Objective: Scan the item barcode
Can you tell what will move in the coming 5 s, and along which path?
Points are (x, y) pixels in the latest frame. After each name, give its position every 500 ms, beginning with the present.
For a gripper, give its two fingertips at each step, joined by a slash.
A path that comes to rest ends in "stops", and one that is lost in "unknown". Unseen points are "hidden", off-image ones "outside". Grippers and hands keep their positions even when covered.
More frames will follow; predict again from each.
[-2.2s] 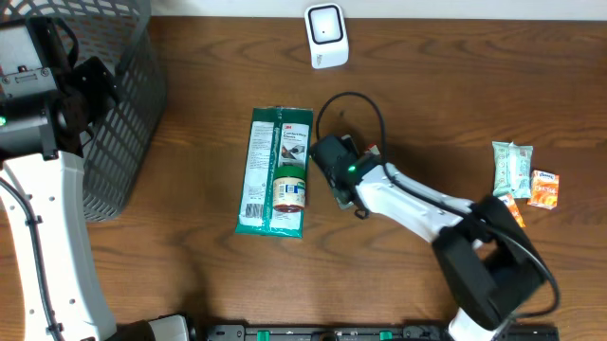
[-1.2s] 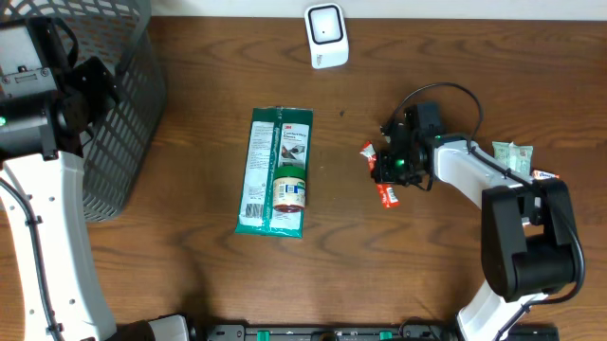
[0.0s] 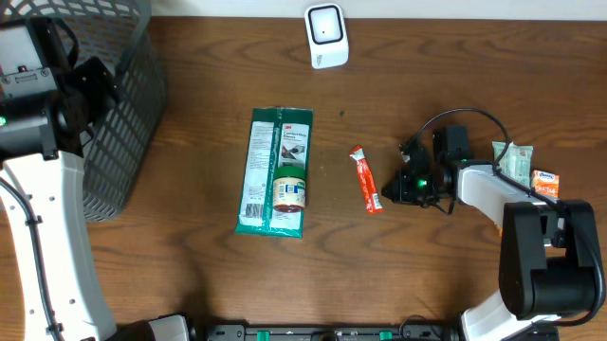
red stick sachet: (366, 179) (366, 179) (366, 179) (366, 179) (366, 179) (380, 182) (400, 203) (398, 200) (387, 187) (385, 185) (383, 182)
robot's right gripper: (384, 193)/(384, 193) (385, 185)/(385, 185) (377, 204)/(377, 204) (369, 182)/(380, 183) (357, 149)/(376, 145) (377, 167)/(390, 165) (390, 199)/(409, 202) (387, 206)/(404, 217) (352, 186)/(365, 199) (323, 146)/(334, 153) (383, 157)/(400, 143)

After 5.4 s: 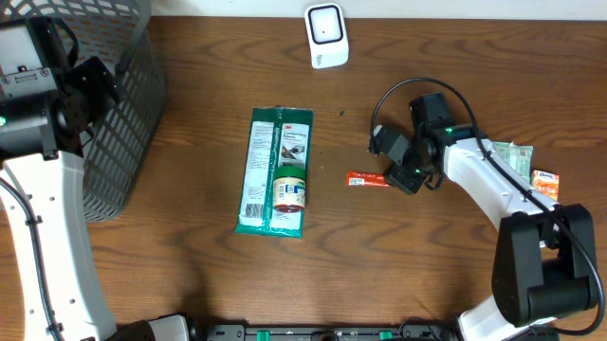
red stick sachet: (381, 180) (381, 183) (377, 177) (376, 178) (372, 176) (368, 174) stops
robot's right gripper: (387, 181)/(399, 165) (390, 191)/(394, 184) (377, 192)/(387, 179) (373, 189)/(384, 177) (378, 188)/(380, 187) (378, 183)/(378, 182) (372, 183)/(372, 183) stops

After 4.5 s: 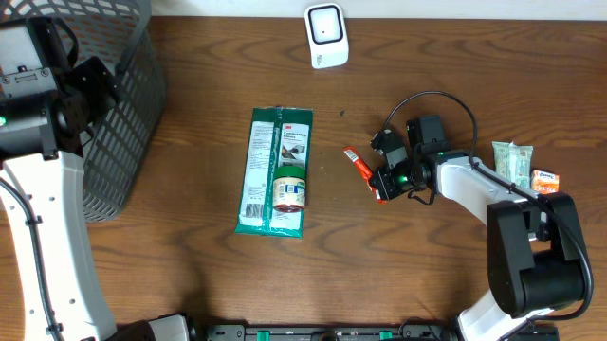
red stick sachet: (365, 174) (364, 174) hidden hidden hidden hidden (388, 167) (388, 167) (385, 169) (384, 170) (388, 154)
robot's right gripper: (371, 182)/(371, 182) (370, 182)/(370, 182) (377, 182)/(377, 182) (394, 165)/(394, 165) (393, 175)/(393, 175) (371, 179)/(393, 167) (371, 173)/(403, 161) (408, 168)/(408, 168) (388, 184)/(388, 184) (392, 183)/(404, 186) (380, 186)/(387, 188)

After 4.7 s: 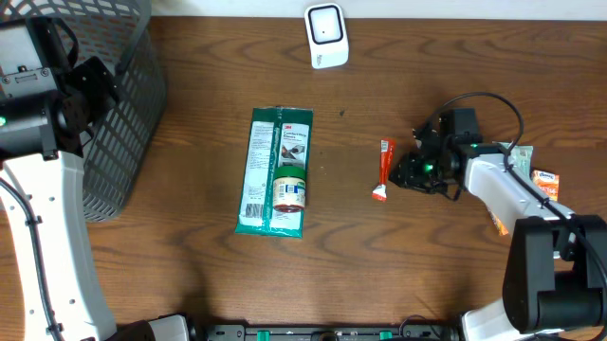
red stick sachet: (384, 170) (390, 144) (396, 119) (395, 87) (383, 45) (372, 3) (351, 27) (350, 32) (373, 35) (469, 53) (522, 123)
robot's right gripper: (390, 177)/(401, 180) (387, 189)/(387, 189) (396, 163)/(396, 163) (421, 70)/(421, 70) outside outside (363, 40)/(363, 40) (357, 40)/(357, 40) (363, 46)/(363, 46) (491, 80)/(491, 80) (517, 162)/(517, 162)

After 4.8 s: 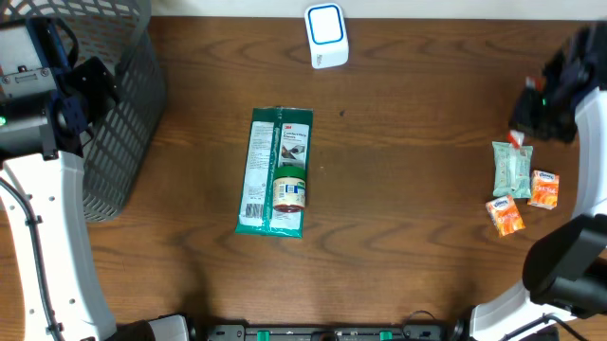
red stick sachet: (525, 112) (517, 140) (510, 169) (507, 180) stops
orange tissue pack: (506, 215) (504, 221) (502, 228) stops
robot's right gripper: (520, 130)/(520, 130) (508, 193)/(510, 195) (498, 187)/(528, 223) (506, 140)/(545, 175) (395, 141)/(436, 148) (296, 200)/(333, 184) (278, 219)/(314, 200) (273, 180)/(314, 164) (268, 189)/(308, 180) (267, 184)/(309, 178) (281, 182)/(307, 179)

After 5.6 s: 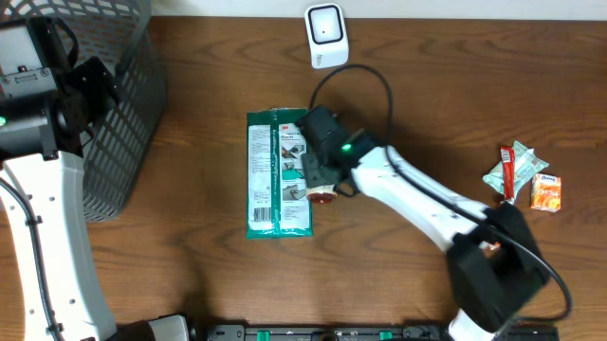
small jar with green lid: (321, 179) (329, 179) (327, 178) (327, 178) (331, 173) (349, 157) (359, 146) (378, 136) (409, 129) (421, 134) (414, 139)
robot's right gripper: (313, 171)/(338, 167) (334, 148)/(378, 152) (317, 152)/(357, 166) (310, 159)/(345, 170) (320, 162)/(344, 169) (336, 144)/(363, 146) (346, 134)/(373, 135) (369, 119)/(395, 127) (410, 107)/(434, 119) (415, 118)/(438, 128) (407, 125)/(431, 135)

